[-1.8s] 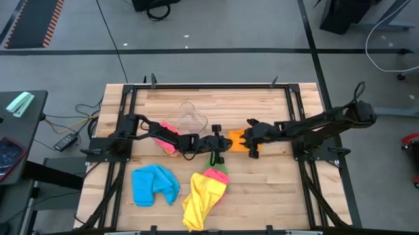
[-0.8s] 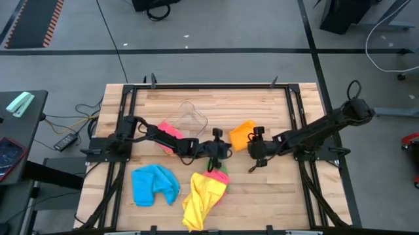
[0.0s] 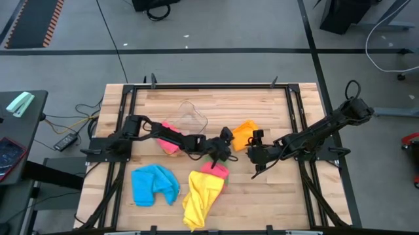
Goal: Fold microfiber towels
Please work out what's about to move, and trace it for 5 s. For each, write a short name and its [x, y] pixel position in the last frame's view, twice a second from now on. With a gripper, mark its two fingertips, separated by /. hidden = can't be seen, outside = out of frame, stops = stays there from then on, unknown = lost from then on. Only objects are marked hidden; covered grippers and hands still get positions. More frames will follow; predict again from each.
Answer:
robot's left gripper: [234, 138]/[230, 144] [235, 136]/[230, 141] [233, 137]/[228, 141] [232, 136]/[229, 139] [230, 139]/[230, 139] [230, 143]/[230, 144] [236, 151]/[234, 156] [236, 147]/[233, 152] [235, 145]/[233, 148] [231, 142]/[229, 147] [229, 144]/[228, 147]
robot's right gripper: [246, 153]/[246, 145] [245, 153]/[244, 146] [243, 154]/[243, 146] [242, 154]/[241, 147] [243, 153]/[242, 146] [242, 156]/[241, 146] [246, 158]/[246, 148] [248, 153]/[248, 143] [245, 144]/[246, 134] [247, 158]/[245, 148] [248, 151]/[244, 142]

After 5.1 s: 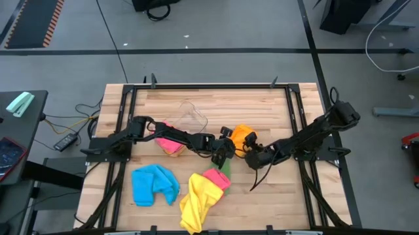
orange microfiber towel: [243, 139] [243, 139] [244, 140] [245, 143] [245, 146] [244, 147] [241, 149] [218, 144] [201, 145] [189, 137] [177, 123]
robot's left gripper: [229, 144]/[228, 147] [230, 144]/[229, 148] [231, 146]/[229, 150] [238, 143]/[235, 152] [246, 139]/[246, 152] [246, 141]/[246, 149] [243, 148]/[243, 149] [214, 138]/[214, 139] [194, 141]/[195, 142] [176, 137]/[176, 138] [159, 122]/[159, 123]
robot's right gripper: [247, 150]/[244, 142] [242, 147]/[238, 141] [241, 146]/[240, 145] [249, 145]/[249, 144] [249, 146]/[249, 145] [248, 148]/[248, 146] [248, 151]/[249, 147] [252, 152]/[253, 143] [252, 151]/[253, 143] stops

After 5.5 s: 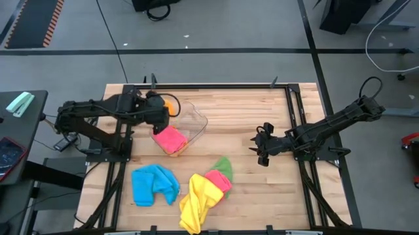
orange microfiber towel: [166, 108] [151, 101] [151, 117] [160, 129] [164, 133] [164, 134] stops
robot's left gripper: [156, 109]/[156, 109] [147, 94]/[147, 95] [150, 109]/[151, 109] [160, 131]/[161, 132] [166, 141]/[167, 143] [170, 144]/[172, 150] [171, 138]/[172, 144] [168, 146]/[168, 147] [173, 143]/[173, 145] [194, 154]/[194, 154] [199, 162]/[198, 166]
robot's right gripper: [249, 148]/[251, 140] [249, 148]/[251, 140] [249, 148]/[251, 140] [249, 148]/[251, 140] [249, 148]/[251, 140] [249, 148]/[251, 140] [249, 148]/[251, 140] [248, 150]/[250, 142] [248, 150]/[250, 142] [245, 154]/[245, 146] [238, 177]/[235, 169]

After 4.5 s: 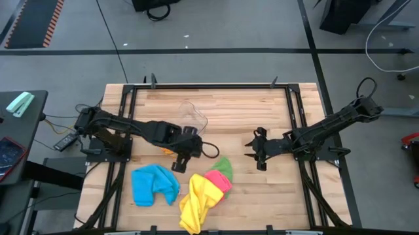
pink microfiber towel: [217, 183] [217, 183] [216, 185] [221, 181] [229, 172] [239, 168] [241, 167] [242, 170] [242, 172] [242, 170] [240, 165]
robot's left gripper: [194, 154]/[194, 154] [199, 162]/[198, 166] [199, 164]/[198, 168] [205, 164]/[203, 168] [211, 159]/[210, 164] [216, 157]/[215, 162] [217, 158]/[216, 163] [213, 161]/[212, 166] stops
robot's right gripper: [245, 154]/[245, 146] [238, 177]/[235, 169] [222, 186]/[219, 181] [227, 173]/[227, 173] [239, 159]/[239, 159] [255, 158]/[255, 158] [255, 160]/[254, 152] [241, 166]/[237, 155] [245, 172]/[242, 166] [243, 161]/[243, 159] [247, 163]/[245, 155]

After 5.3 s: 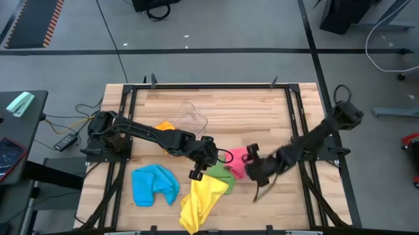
pink microfiber towel: [238, 163] [240, 162] [240, 162] [239, 162] [238, 162] [244, 167] [253, 177] [266, 187] [263, 176] [256, 162] [253, 155]
robot's left gripper: [213, 162]/[211, 167] [213, 162]/[211, 167] [212, 162]/[211, 166] [211, 162]/[210, 166] [211, 162]/[209, 167] [208, 164]/[207, 169] [204, 168]/[202, 173] stops
robot's right gripper: [247, 169]/[244, 160] [252, 168]/[249, 161] [249, 163]/[247, 156] [245, 164]/[243, 157] [243, 161]/[243, 160] [247, 161]/[247, 161] [263, 178]/[263, 177] [275, 183]/[275, 183] [263, 169]/[263, 169] [258, 142]/[258, 142] [254, 145]/[255, 144]

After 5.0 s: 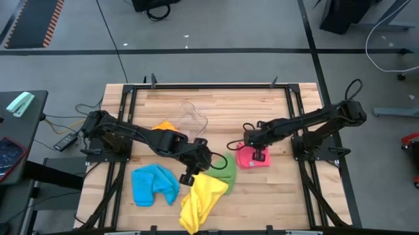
pink microfiber towel: [253, 155] [253, 155] [250, 156] [249, 155] [249, 155] [249, 155] [247, 154] [244, 152] [242, 151] [241, 145] [240, 140]
robot's left gripper: [205, 166]/[204, 171] [219, 170]/[217, 173] [229, 159]/[229, 160] [236, 155]/[236, 157] [234, 143]/[236, 156] [237, 142]/[241, 155] [235, 144]/[236, 147] [234, 149]/[234, 149] [232, 150]/[232, 150] [234, 149]/[234, 150] [237, 144]/[236, 145]
robot's right gripper: [254, 145]/[255, 144] [255, 146]/[255, 146] [249, 147]/[249, 146] [248, 144]/[248, 143] [247, 144]/[247, 143] [246, 144]/[247, 143] [247, 146]/[247, 144] [252, 149]/[253, 141] [250, 147]/[251, 136] [246, 145]/[246, 135] [249, 146]/[248, 143]

